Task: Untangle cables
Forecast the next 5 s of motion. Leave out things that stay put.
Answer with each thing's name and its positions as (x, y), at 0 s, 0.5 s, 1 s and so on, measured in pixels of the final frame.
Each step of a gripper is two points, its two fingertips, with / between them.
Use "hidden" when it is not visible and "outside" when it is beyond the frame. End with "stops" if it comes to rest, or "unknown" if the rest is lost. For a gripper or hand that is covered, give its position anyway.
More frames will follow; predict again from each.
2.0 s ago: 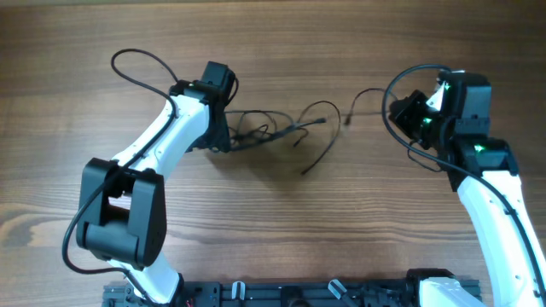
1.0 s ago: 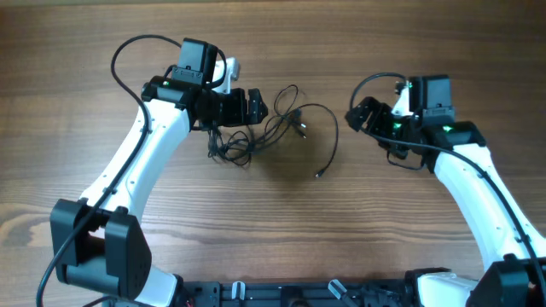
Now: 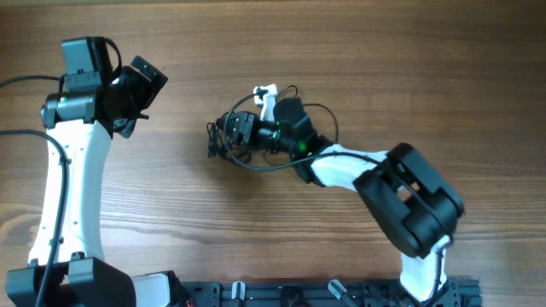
black cable with silver USB plug: (252, 141) (250, 138) (269, 130) (274, 130) (261, 141) (258, 141) (261, 141) (273, 132) (286, 122) (267, 128) (255, 132)
black cable with dark plugs: (282, 135) (282, 135) (299, 129) (303, 128) (293, 135) (293, 152) (298, 157) (309, 148) (322, 136) (316, 136) (311, 136)
thin black cable with small plugs: (269, 128) (267, 128) (286, 119) (290, 119) (278, 143) (277, 156) (281, 158) (296, 144) (314, 126) (302, 127) (294, 128)
robot's left gripper: (137, 112)/(162, 77) (147, 121)/(174, 87) (194, 125)/(222, 103) (218, 145)/(241, 130) (228, 159)/(228, 159) (229, 100)/(229, 100) (250, 111)/(250, 111) (253, 114)/(253, 114) (252, 142)/(252, 142) (209, 124)/(244, 124) (176, 180)/(202, 150)
robot's right gripper: (218, 123)/(227, 127) (223, 118)/(223, 118) (257, 102)/(258, 102) (260, 108)/(260, 108) (311, 92)/(311, 92) (373, 114)/(406, 127) (285, 114)/(295, 122) (252, 117)/(252, 118) (345, 65)/(345, 65) (323, 94)/(334, 105) (317, 100)/(333, 110)

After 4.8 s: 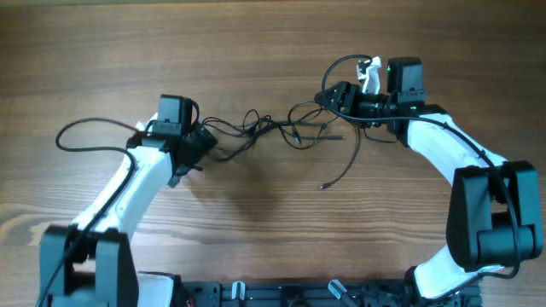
black cable with silver USB plug: (256, 132) (254, 132) (254, 132) (254, 132) (254, 133) (254, 134) (255, 133) (264, 119) (275, 108) (284, 109) (257, 94)
black cable with dark plugs: (311, 136) (311, 136) (311, 136) (311, 136) (311, 136) (311, 136) (311, 136) (316, 136) (321, 136) (324, 136) (337, 128)
thin black cable with small plugs: (294, 128) (294, 128) (294, 128) (294, 128) (294, 128) (294, 128) (294, 128) (297, 124) (301, 123) (304, 126) (322, 122)
robot's left gripper: (177, 167)/(206, 140) (180, 158)/(207, 131) (191, 145)/(204, 136) (209, 147)/(224, 139) (227, 117)/(227, 117) (211, 144)/(226, 129) (210, 161)/(223, 147) (236, 81)/(236, 81) (253, 64)/(253, 64) (287, 82)/(287, 82) (217, 56)/(217, 56)
robot's right gripper: (317, 98)/(333, 107) (317, 110)/(333, 121) (317, 111)/(333, 123) (317, 116)/(334, 128) (319, 124)/(336, 134) (322, 119)/(340, 126) (322, 120)/(340, 127) (322, 124)/(341, 133) (290, 117)/(308, 116) (281, 77)/(294, 80) (335, 91)/(335, 92)

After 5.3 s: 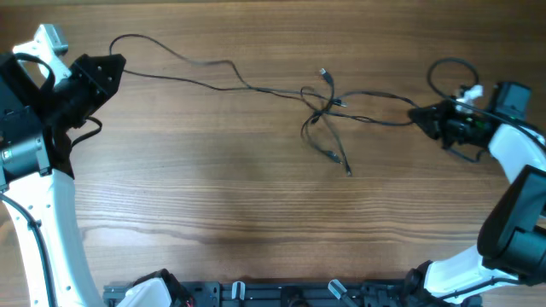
black cable with silver USB plug: (226, 77) (199, 83) (192, 91) (198, 101) (205, 111) (162, 64) (158, 85) (133, 89) (77, 120) (61, 99) (70, 90)
black cable with dark plugs: (350, 119) (355, 129) (347, 133) (330, 134) (314, 135) (314, 135) (314, 135) (352, 147) (359, 151) stops
thin black cable with small plugs: (340, 118) (348, 126) (342, 129) (326, 128) (311, 126) (311, 126) (311, 126) (345, 131) (354, 136) stops
robot's left gripper: (122, 59)/(122, 59) (74, 9)/(74, 9) (103, 45)/(103, 45) (125, 70)/(125, 70) (148, 63)/(148, 63) outside (72, 11)/(72, 11) (34, 20)/(34, 20) outside outside outside
robot's right gripper: (413, 113)/(413, 114) (438, 126)/(438, 126) (356, 102)/(357, 102) (325, 105)/(336, 113) (334, 86)/(358, 97) (336, 105)/(373, 116) (287, 108)/(306, 110) (369, 147)/(369, 147) (351, 142)/(368, 146) (338, 136)/(369, 146) (330, 131)/(363, 142)

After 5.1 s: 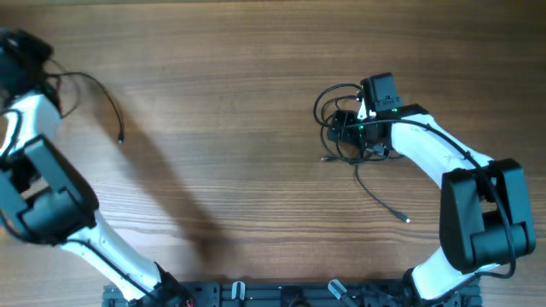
black cable with silver USB plug: (73, 90) (60, 98) (58, 101) (55, 101) (52, 102) (48, 91) (49, 90) (49, 90) (50, 89) (52, 87) (55, 86)
robot's left gripper: (23, 35)/(23, 35) (28, 48)/(57, 15) (110, 45)/(146, 21) (98, 36)/(138, 9) (81, 71)/(121, 46) (36, 172)/(48, 131) (35, 192)/(20, 158) (27, 159)/(27, 159) (75, 129)/(68, 92) (40, 179)/(22, 144) (26, 170)/(26, 170)
robot's right gripper: (329, 132)/(362, 142) (323, 134)/(357, 144) (323, 135)/(356, 146) (320, 127)/(351, 144) (321, 129)/(352, 146) (321, 129)/(352, 146) (321, 131)/(352, 149) stops

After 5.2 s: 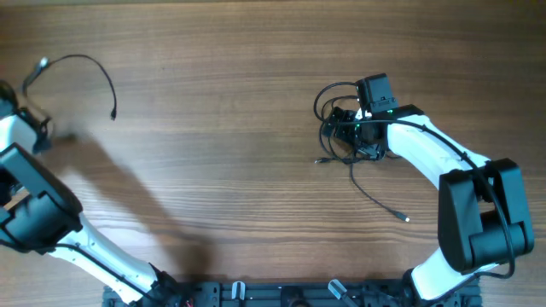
black cable with silver USB plug: (55, 85) (69, 69) (76, 65) (81, 61) stops
black cable with dark plugs: (353, 148) (354, 148) (354, 147) (355, 147) (355, 147) (355, 147) (339, 142) (317, 138) (303, 142) (249, 141) (170, 136)
thin black cable with small plugs: (354, 136) (355, 136) (356, 135) (357, 135) (357, 135) (358, 136) (341, 132) (324, 131) (323, 140) (330, 150) (342, 160)
robot's left gripper: (31, 129)/(31, 129) (74, 71)/(71, 38) (86, 59)/(96, 16) (277, 86)/(308, 67) (327, 110)/(346, 104) (338, 113)/(347, 110) (325, 88)/(325, 88) (309, 124)/(309, 124) (299, 127)/(299, 127) (177, 60)/(177, 60) (30, 74)/(30, 74)
robot's right gripper: (324, 129)/(356, 146) (324, 129)/(356, 146) (341, 93)/(376, 108) (431, 115)/(466, 146) (415, 123)/(449, 153) (401, 127)/(434, 156) (394, 120)/(426, 149) (359, 100)/(384, 119) (330, 123)/(332, 124) (387, 134)/(387, 134) (457, 146)/(457, 146)

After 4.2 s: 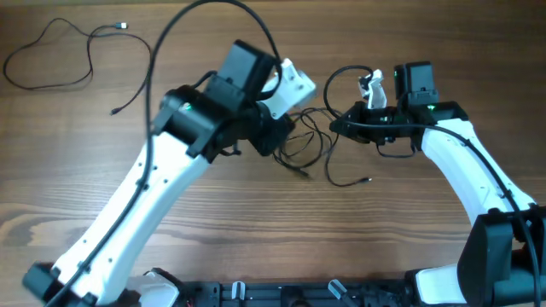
black cable with dark plugs: (297, 143) (218, 139) (138, 134) (104, 138) (79, 149) (26, 182) (43, 177) (43, 175) (44, 171) (44, 162) (44, 162)
thin black cable with small plugs: (322, 143) (335, 154) (347, 165) (322, 171) (297, 177) stops
robot's left gripper: (285, 121)/(285, 121) (83, 61)/(83, 61) (7, 83)/(7, 83) (7, 94)/(7, 94) outside outside (16, 168)/(16, 168) (47, 199)/(34, 164) (49, 157)/(52, 116) (95, 125)/(117, 91) (260, 127)/(299, 125)
robot's right gripper: (333, 127)/(333, 127) (434, 141)/(434, 141) (447, 141)/(447, 141) (343, 130)/(345, 131) (340, 132)/(345, 134) (339, 129)/(344, 131) (339, 129)/(344, 131) (337, 129)/(347, 132) (334, 128)/(350, 134) (326, 118)/(354, 129) (402, 112)/(430, 142)

